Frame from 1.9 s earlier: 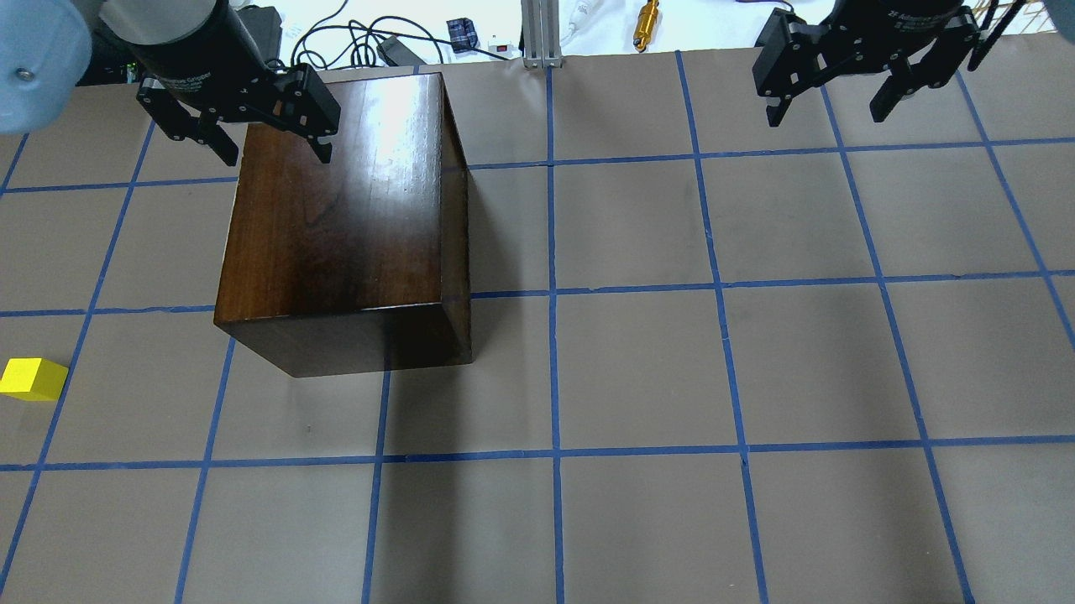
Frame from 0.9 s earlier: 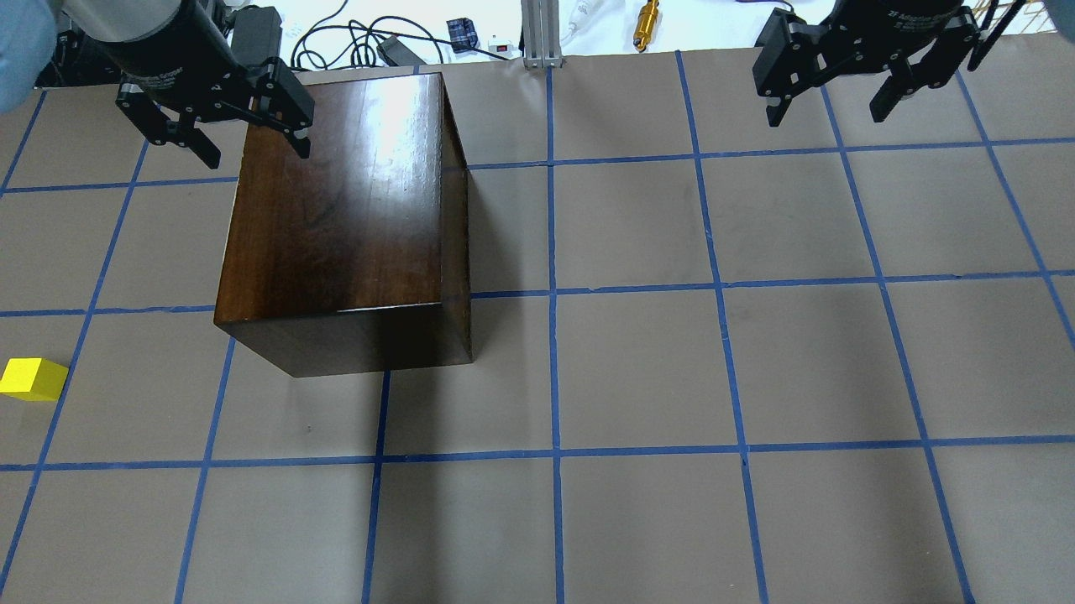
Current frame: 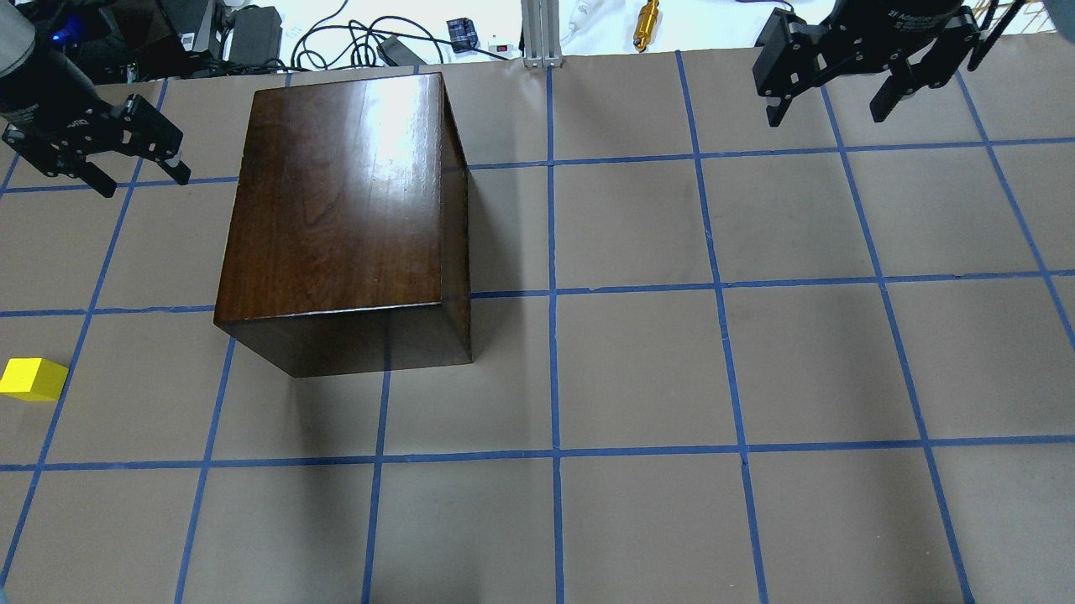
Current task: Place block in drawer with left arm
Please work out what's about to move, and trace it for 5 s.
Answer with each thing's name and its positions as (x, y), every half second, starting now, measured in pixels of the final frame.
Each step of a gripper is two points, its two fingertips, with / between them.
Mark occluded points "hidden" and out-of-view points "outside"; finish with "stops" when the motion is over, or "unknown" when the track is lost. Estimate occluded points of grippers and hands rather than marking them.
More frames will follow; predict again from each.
left gripper: (109, 193)/(185, 181) (127, 212)/(192, 200) (151, 229)/(209, 216) (170, 234)/(225, 218) (185, 239)/(233, 218) (191, 243)/(234, 218) (195, 245)/(236, 218) (196, 247)/(237, 220) (195, 247)/(235, 220) (183, 245)/(227, 220) (167, 248)/(211, 221)

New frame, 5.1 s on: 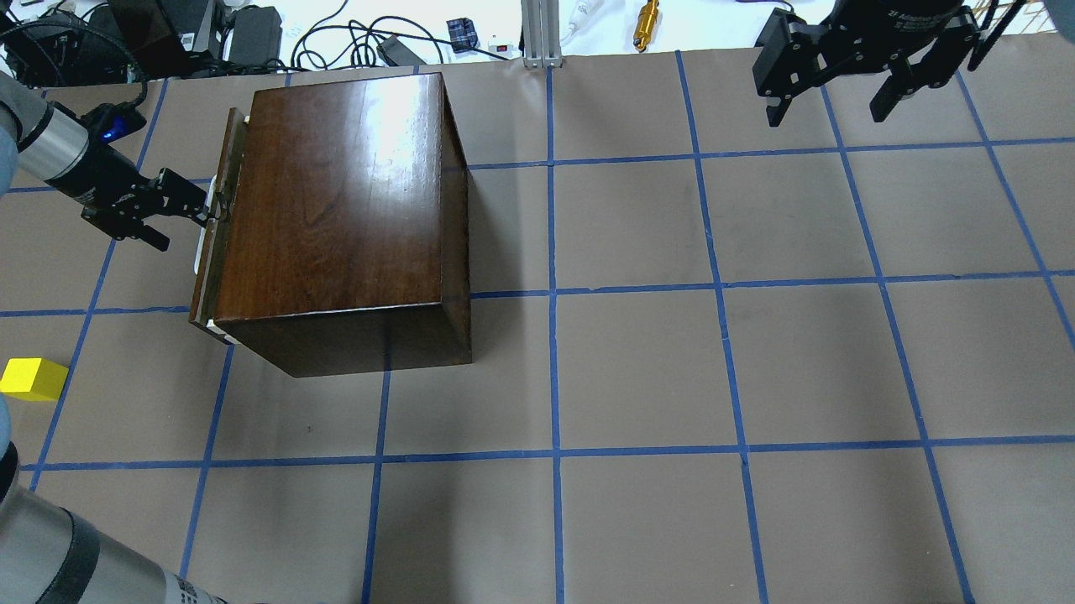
wooden drawer with pale interior: (294, 225) (277, 227) (264, 228) (258, 229) (251, 231) stops
left gripper: (165, 248)/(208, 221) (147, 251)/(191, 225) (134, 253)/(179, 228) (123, 255)/(169, 231) (110, 258)/(158, 236) (80, 262)/(131, 243) (20, 268)/(76, 256) outside outside outside outside

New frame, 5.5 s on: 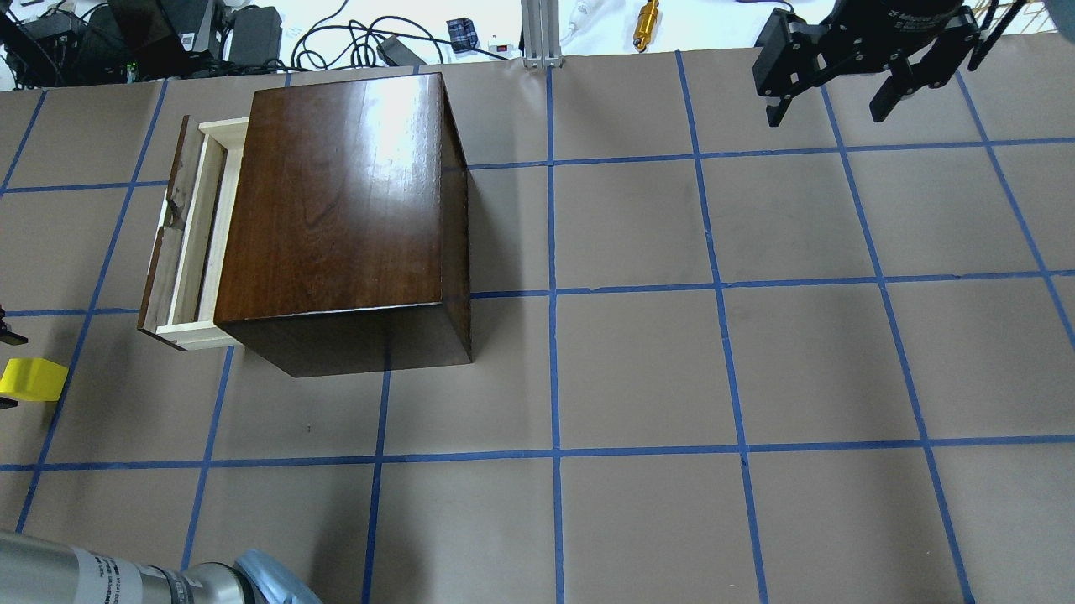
yellow block: (34, 379) (34, 379) (34, 379) (34, 379) (35, 379) (35, 377) (34, 376) (16, 357) (1, 307) (27, 264) (109, 229)
left gripper: (17, 404)/(27, 341) (21, 408)/(34, 345) (25, 411)/(40, 349) (31, 412)/(47, 352) (38, 405)/(44, 357) (40, 403)/(40, 356) (39, 401)/(39, 354) outside outside outside outside

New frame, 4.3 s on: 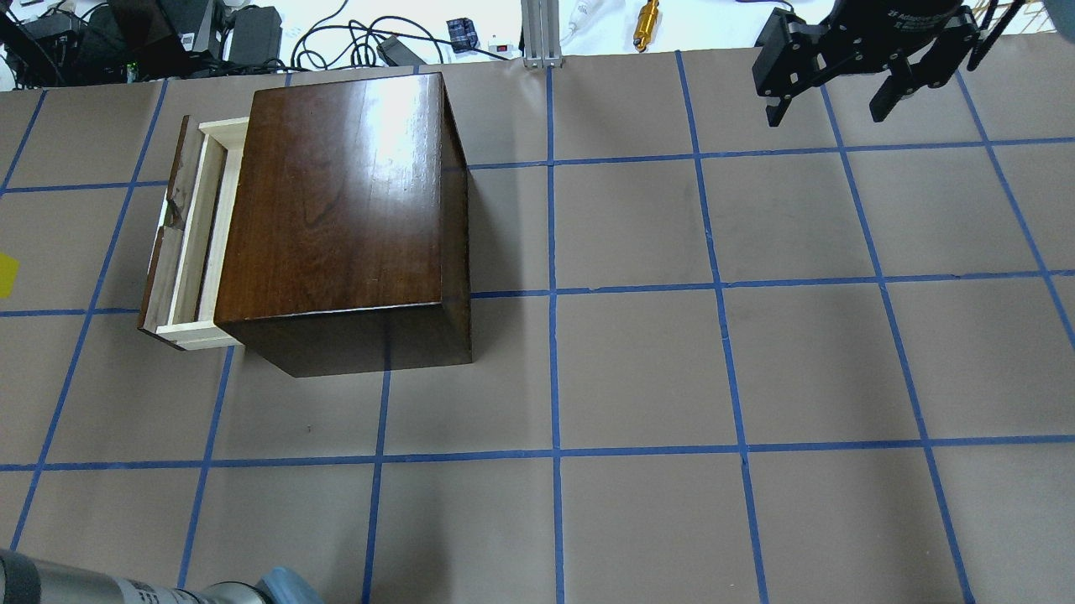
yellow block: (0, 275) (82, 240) (164, 206) (184, 207) (202, 210) (208, 214) (210, 218) (214, 225) (218, 234) stops
left gripper: outside outside (171, 232)/(165, 174) (189, 234)/(183, 178) (207, 236)/(202, 181) (217, 241)/(210, 184) (220, 243)/(213, 188) (221, 249)/(217, 195) (214, 253)/(224, 199) (186, 230)/(191, 173) (217, 217)/(225, 191)

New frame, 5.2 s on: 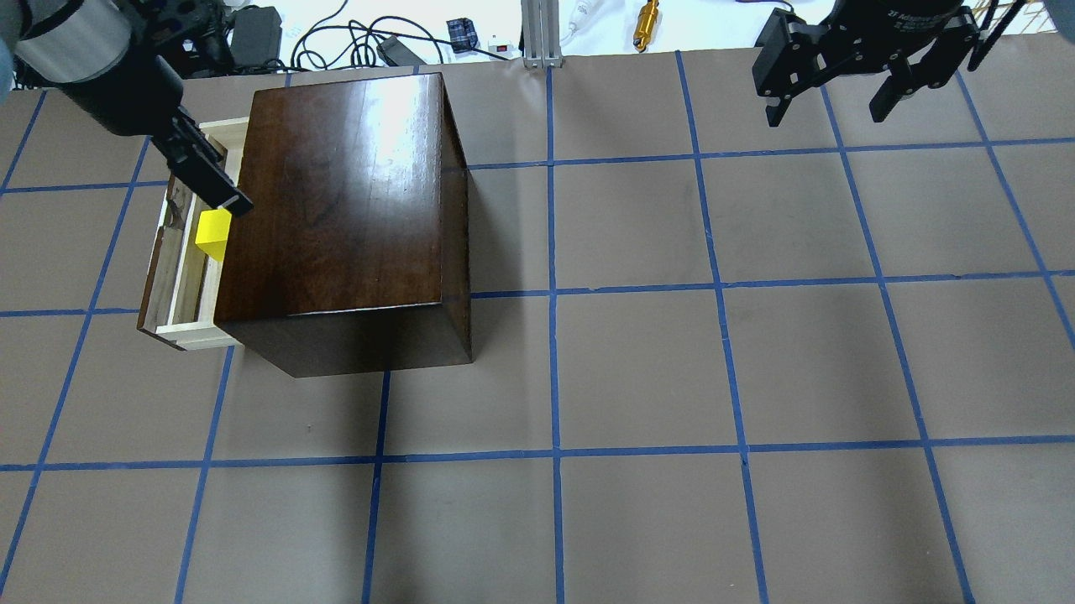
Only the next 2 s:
left gripper: (239, 213)/(249, 205) (290, 204)/(309, 196) (247, 182)/(319, 198) (235, 181)/(318, 187) (225, 180)/(317, 178)

